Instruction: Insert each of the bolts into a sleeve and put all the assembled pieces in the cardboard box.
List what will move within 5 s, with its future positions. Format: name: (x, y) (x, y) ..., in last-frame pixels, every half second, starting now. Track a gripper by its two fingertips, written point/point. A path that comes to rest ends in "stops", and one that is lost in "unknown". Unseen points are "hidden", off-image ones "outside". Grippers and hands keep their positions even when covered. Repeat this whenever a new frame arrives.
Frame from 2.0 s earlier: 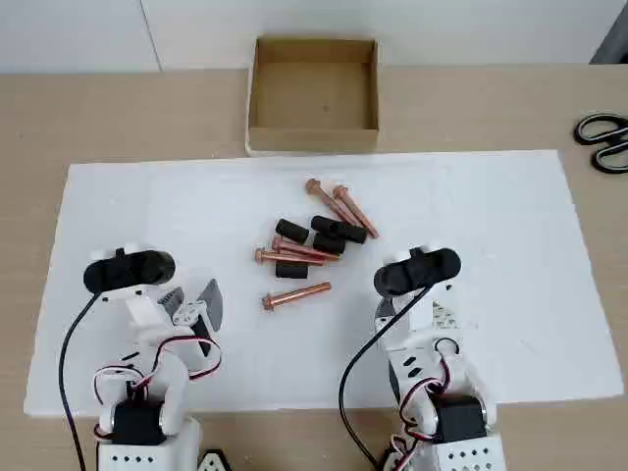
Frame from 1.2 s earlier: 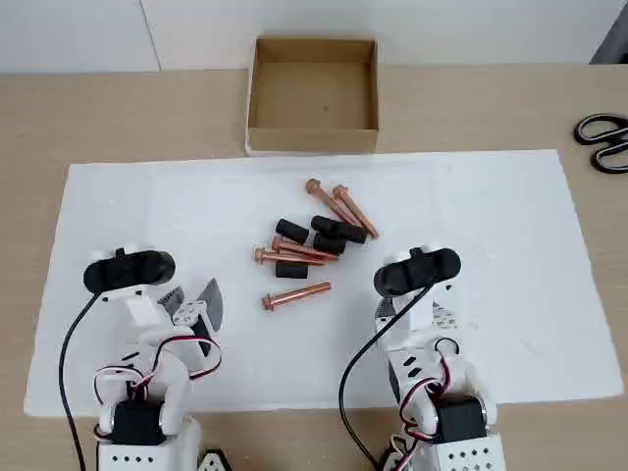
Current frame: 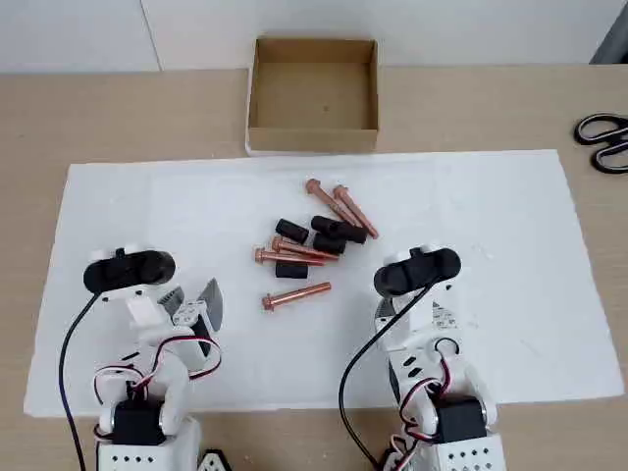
left gripper: (181, 287)/(214, 279) (181, 287)/(214, 279) (181, 287)/(214, 279) (165, 285)/(199, 274) (148, 283)/(183, 270) (132, 281)/(168, 265) (126, 258)/(161, 246) (131, 256)/(165, 243) (137, 260)/(170, 246) stops
right gripper: (387, 292)/(410, 285) (394, 283)/(421, 276) (446, 270)/(481, 260) (419, 255)/(450, 244) (392, 240)/(420, 227) (364, 225)/(390, 211) (358, 225)/(382, 211) (330, 221)/(353, 203) (305, 223)/(326, 203) (290, 231)/(310, 211) (282, 237)/(301, 216)

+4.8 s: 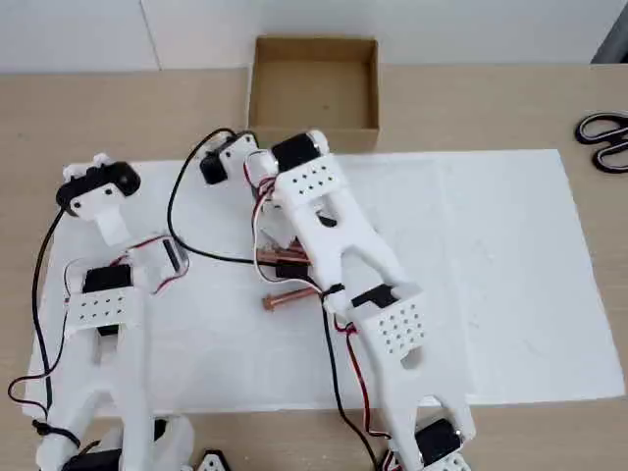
left gripper: (140, 261)/(173, 246) (140, 261)/(173, 246) (140, 261)/(173, 246) (140, 261)/(173, 246) (140, 261)/(173, 246) (140, 261)/(173, 246) (140, 261)/(173, 246) (140, 261)/(173, 246) (140, 261)/(173, 246) (142, 260)/(175, 246) (163, 242)/(196, 233)
right gripper: (281, 236)/(300, 216) (283, 238)/(302, 217) (286, 239)/(303, 219) (289, 235)/(301, 219) (303, 197)/(319, 181) (370, 179)/(390, 168) (405, 210)/(426, 201) (399, 235)/(419, 227) (393, 236)/(413, 229) (406, 220)/(426, 212) (435, 205)/(456, 199)

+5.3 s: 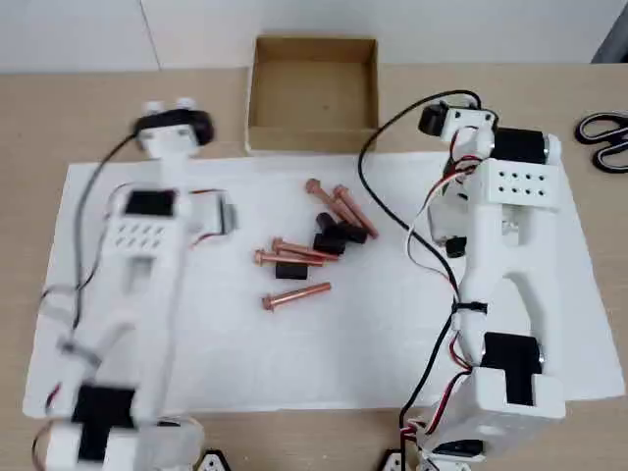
copper bolt: (332, 203) (332, 203) (332, 203) (332, 203) (332, 203) (332, 203) (331, 204) (328, 207) (325, 208) (326, 201) (297, 203)
black sleeve: (328, 226) (328, 226) (328, 226) (328, 226) (328, 226) (328, 226) (328, 226) (328, 226) (327, 227) (325, 228) (301, 239)
left gripper: (190, 216)/(224, 213) (256, 183)/(289, 180) (280, 186)/(311, 178) (303, 196)/(333, 184) (302, 188)/(330, 175) (300, 181)/(327, 166) (296, 194)/(324, 180) (295, 201)/(323, 188) (299, 199)/(321, 188) (304, 187)/(326, 183) (286, 184)/(304, 186)
right gripper: (457, 204)/(478, 199) (472, 207)/(493, 202) stops

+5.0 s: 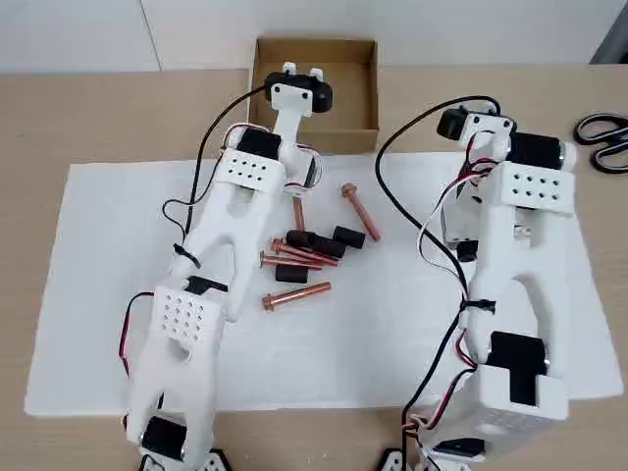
copper bolt: (297, 203) (300, 203) (299, 203) (297, 205) (296, 203) (316, 180) (286, 167) (269, 176) (253, 185) (237, 201) (241, 209)
left gripper: (286, 184)/(304, 186) (286, 184)/(305, 185) (286, 184)/(305, 184) (286, 196)/(304, 196) (290, 196)/(304, 197) (310, 172)/(324, 174) (280, 158)/(294, 161) (263, 165)/(279, 168) (247, 172)/(264, 175) (232, 186)/(250, 190) (234, 193)/(254, 195)
right gripper: (470, 209)/(491, 204) (470, 209)/(491, 204) (466, 218)/(487, 212) (465, 219)/(486, 213) (465, 219)/(486, 213) (465, 219)/(486, 213) (465, 219)/(486, 213) (454, 243)/(477, 237) (442, 268)/(468, 260) (430, 286)/(457, 278) (410, 262)/(438, 256)

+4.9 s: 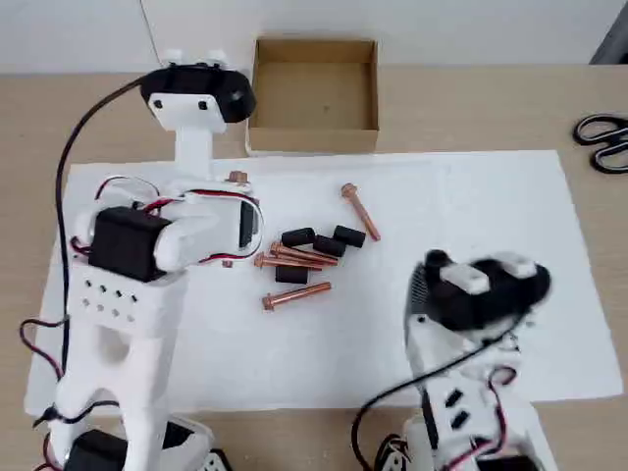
black sleeve: (437, 265) (381, 257) (369, 258) (357, 260) (353, 260) (353, 260) (345, 263) (346, 262) (348, 261) (347, 262) hidden
copper bolt: (234, 218) (272, 175) (300, 178) (328, 182) (334, 186) (349, 199) (348, 203) (348, 205) (347, 211) (343, 218) (341, 223)
left gripper: (227, 201)/(245, 204) (266, 159)/(289, 161) (295, 161)/(316, 164) (325, 164)/(343, 168) (329, 178)/(347, 182) (343, 189)/(361, 193) (343, 193)/(361, 197) (343, 196)/(361, 200) (341, 202)/(359, 206) (338, 208)/(355, 213) (335, 216)/(352, 220)
right gripper: (421, 263)/(449, 258) (366, 258)/(394, 250) (355, 260)/(382, 251) (343, 261)/(370, 253) (339, 262)/(366, 253) (339, 262)/(366, 253) (333, 266)/(358, 256) stops

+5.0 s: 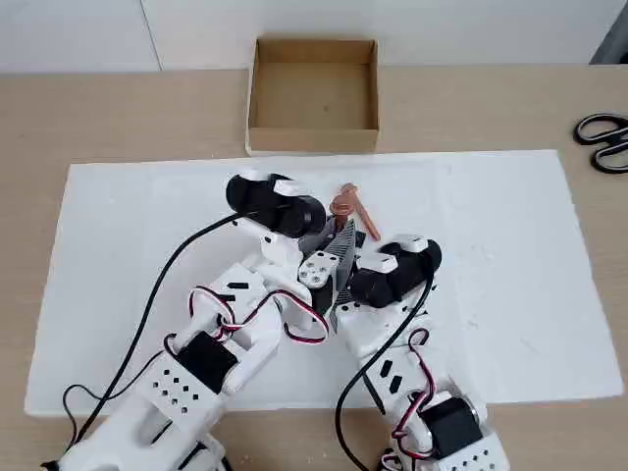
black sleeve: hidden hidden hidden hidden (350, 264) (361, 214) (380, 131) (389, 59) (347, 64) (347, 73) hidden
copper bolt: (341, 223) (340, 233) (339, 240) (346, 251) (349, 257) hidden hidden hidden hidden (345, 78) hidden
left gripper: (335, 216)/(352, 220) (333, 228)/(351, 231) (331, 236)/(351, 239) (324, 229)/(359, 242) (315, 209)/(353, 219) (274, 201)/(313, 207) (211, 203)/(250, 203) (157, 205)/(195, 199) (157, 206)/(195, 200) (158, 210)/(197, 204) (159, 212)/(197, 206)
right gripper: (332, 266)/(357, 256) (331, 267)/(356, 257) (331, 267)/(356, 257) (335, 265)/(360, 255) (335, 266)/(362, 256) (347, 215)/(373, 206) (365, 130)/(392, 122) (375, 57)/(401, 51) (335, 67)/(358, 61) (333, 74)/(360, 67) (333, 64)/(364, 57)

